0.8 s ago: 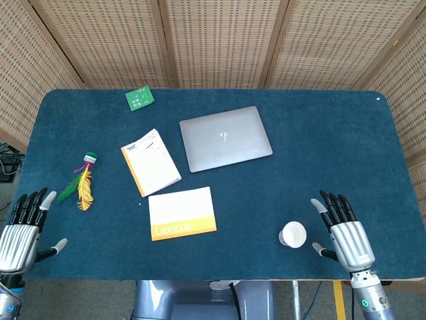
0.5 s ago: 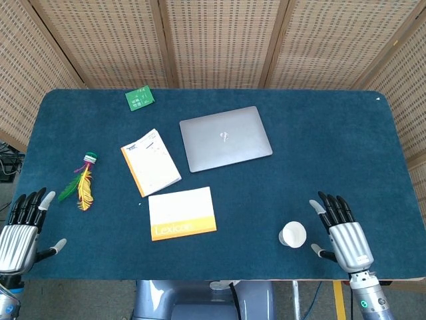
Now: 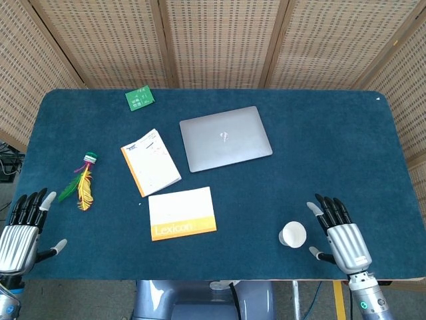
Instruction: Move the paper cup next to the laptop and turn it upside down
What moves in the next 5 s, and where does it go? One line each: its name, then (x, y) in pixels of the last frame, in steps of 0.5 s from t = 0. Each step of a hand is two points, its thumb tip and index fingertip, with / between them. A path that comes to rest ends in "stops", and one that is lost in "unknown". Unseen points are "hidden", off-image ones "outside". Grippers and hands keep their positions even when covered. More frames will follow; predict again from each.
white paper cup: (292, 235) (292, 235) (292, 235) (292, 235) (292, 234) (284, 229) (267, 214) (250, 201) (244, 198) (252, 199) (258, 201)
left robot hand: (65, 241)/(55, 193) (67, 243)/(57, 195) (67, 242)/(57, 194) (68, 242)/(58, 194) (68, 242)/(59, 194) (69, 242)/(60, 194) (69, 242)/(60, 194) (69, 242)/(60, 194) (70, 242)/(62, 194) stops
right robot hand: (311, 249)/(308, 204) (300, 260)/(292, 220) (286, 260)/(275, 222) (290, 253)/(281, 218) (292, 248)/(285, 217) (285, 241)/(281, 214) (266, 226)/(265, 199) (248, 212)/(249, 187) (242, 208)/(244, 183) (251, 209)/(251, 180) (254, 212)/(253, 182)

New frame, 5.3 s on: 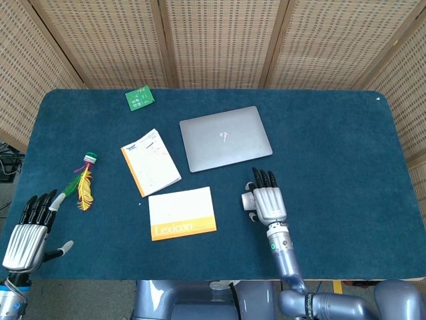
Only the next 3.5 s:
white paper cup: (258, 201) (258, 201) (256, 201) (248, 200) (232, 197) (237, 200) (245, 202) (249, 203)
right robot hand: (250, 214)/(247, 187) (248, 214)/(244, 189) (246, 213)/(243, 190) (238, 211)/(238, 189) (223, 206)/(228, 185) (228, 208)/(234, 187) (239, 209)/(246, 184) (251, 213)/(260, 174)

